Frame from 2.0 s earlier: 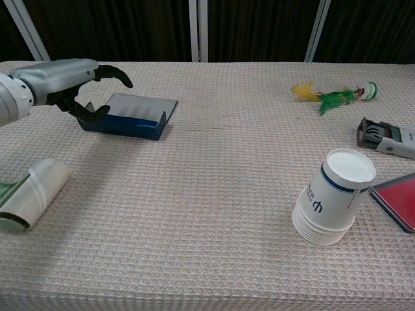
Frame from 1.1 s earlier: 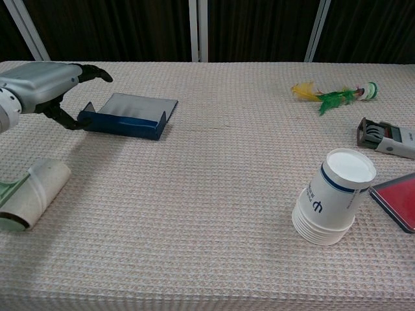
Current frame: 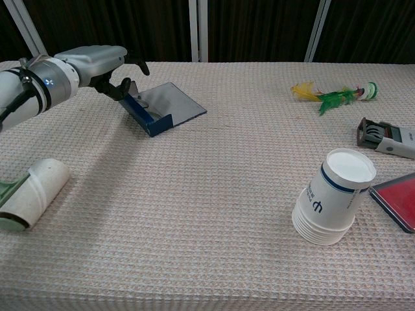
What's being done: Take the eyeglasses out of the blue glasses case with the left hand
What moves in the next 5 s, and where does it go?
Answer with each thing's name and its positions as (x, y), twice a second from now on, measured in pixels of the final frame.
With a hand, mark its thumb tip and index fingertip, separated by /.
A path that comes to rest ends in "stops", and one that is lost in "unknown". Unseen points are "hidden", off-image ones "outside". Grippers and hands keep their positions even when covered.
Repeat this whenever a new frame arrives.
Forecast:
blue glasses case: (158, 108) (158, 108) (157, 109) (139, 114) (123, 113) (123, 114) (121, 118) (121, 121) (121, 122) (120, 121) (121, 115)
wire-rimmed eyeglasses: (145, 109) (145, 109) (141, 110) (126, 109) (116, 101) (117, 102) (122, 105) (126, 108) (126, 109) (126, 108) (125, 101)
left robot hand: (128, 80)/(147, 74) (141, 101)/(160, 110) (134, 106)/(147, 120) (97, 94)/(109, 110) (84, 65)/(99, 79) (117, 69)/(129, 75) (139, 90)/(145, 89) (123, 100)/(141, 88) (127, 102)/(138, 94) (131, 101)/(138, 96) (129, 94)/(136, 88)

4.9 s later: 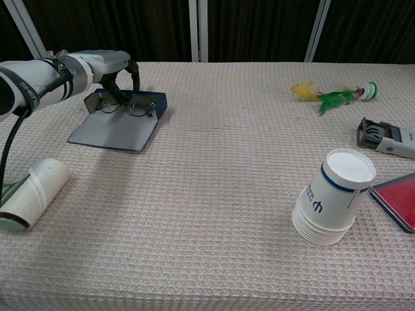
blue glasses case: (120, 119) (125, 102) (128, 102) (134, 104) (139, 108) stops
wire-rimmed eyeglasses: (125, 104) (123, 91) (116, 110) (114, 120) (115, 121) (115, 121) (115, 121) (115, 121) (116, 121) (125, 132) (154, 162)
left robot hand: (129, 98)/(136, 92) (129, 78)/(136, 70) (132, 78)/(139, 70) (137, 79)/(145, 66) (135, 86)/(145, 70) (103, 110)/(112, 100) (110, 120)/(115, 114) (113, 120)/(116, 117) (112, 120)/(115, 116) (120, 130)/(123, 126) (142, 151)/(151, 137)

